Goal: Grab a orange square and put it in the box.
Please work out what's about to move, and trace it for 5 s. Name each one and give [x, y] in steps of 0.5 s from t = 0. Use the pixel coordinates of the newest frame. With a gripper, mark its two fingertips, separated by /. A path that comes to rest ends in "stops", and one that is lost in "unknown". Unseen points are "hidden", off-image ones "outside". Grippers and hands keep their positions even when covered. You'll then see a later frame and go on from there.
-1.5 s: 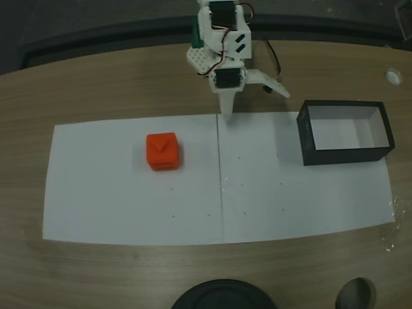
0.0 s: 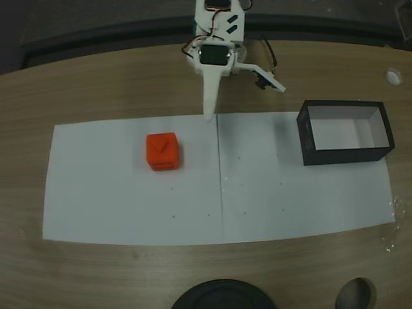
orange cube: [163, 151] [163, 151] [163, 151] [164, 152] [238, 129] [312, 106] [359, 93] [359, 96] [338, 125] [330, 129] [327, 126]
gripper: [207, 117]/[208, 121] [169, 132]/[182, 122] [152, 158]/[169, 134] [156, 165]/[171, 140] [180, 173]/[185, 157] [373, 87]/[355, 84] [390, 101]/[374, 97] [384, 105]/[369, 101] [385, 105]/[362, 99] [372, 112]/[364, 109] [233, 39]/[233, 41]

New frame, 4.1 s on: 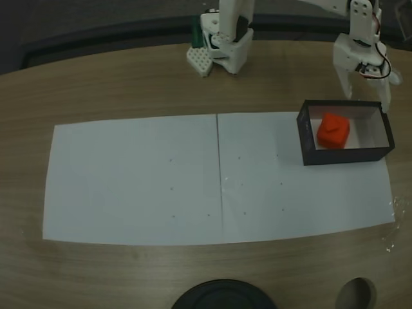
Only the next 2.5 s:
orange cube: [333, 131] [330, 129] [326, 126] [324, 124] stops
gripper: [385, 105]/[362, 99] [361, 104]/[358, 103] [224, 37]/[224, 39] [219, 12]/[219, 13] [219, 76]/[219, 79] [218, 134]/[218, 134]

